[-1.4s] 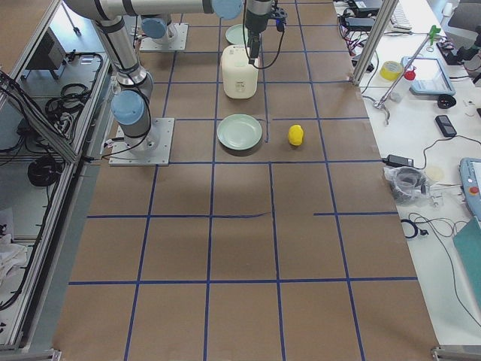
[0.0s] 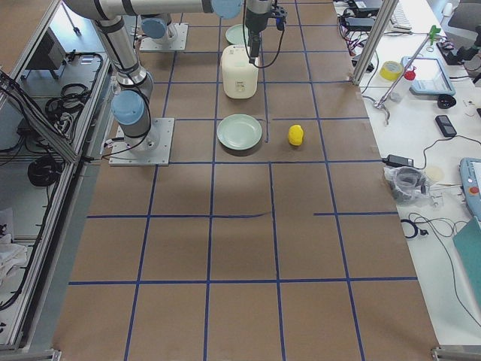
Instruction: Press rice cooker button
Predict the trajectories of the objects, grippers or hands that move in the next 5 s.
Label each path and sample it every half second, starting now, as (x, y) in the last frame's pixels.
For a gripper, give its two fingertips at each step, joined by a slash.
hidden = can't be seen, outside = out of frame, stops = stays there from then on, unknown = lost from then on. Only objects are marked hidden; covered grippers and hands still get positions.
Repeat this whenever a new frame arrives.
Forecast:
robot gripper: (250, 64)/(253, 64) (250, 64)/(253, 64) (250, 65)/(253, 65) (250, 65)/(253, 65) (249, 63)/(252, 63) (249, 61)/(251, 61) (248, 59)/(250, 59) (246, 59)/(248, 59) (243, 60)/(245, 60) (240, 61)/(243, 61) (239, 63)/(241, 63)

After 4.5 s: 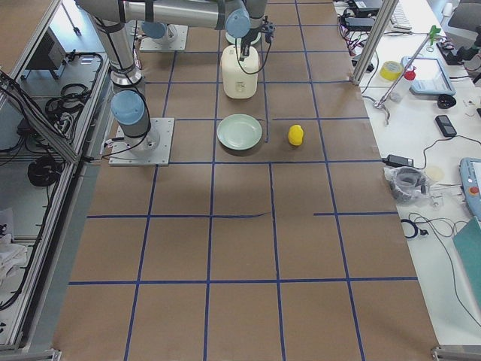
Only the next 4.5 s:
robot gripper: (240, 61)/(243, 61) (239, 63)/(241, 63) (238, 64)/(240, 64) (238, 63)/(240, 63) (239, 62)/(241, 62) (241, 59)/(243, 59) (249, 55)/(252, 55) (255, 58)/(257, 58) (258, 62)/(261, 62) (259, 65)/(262, 65)

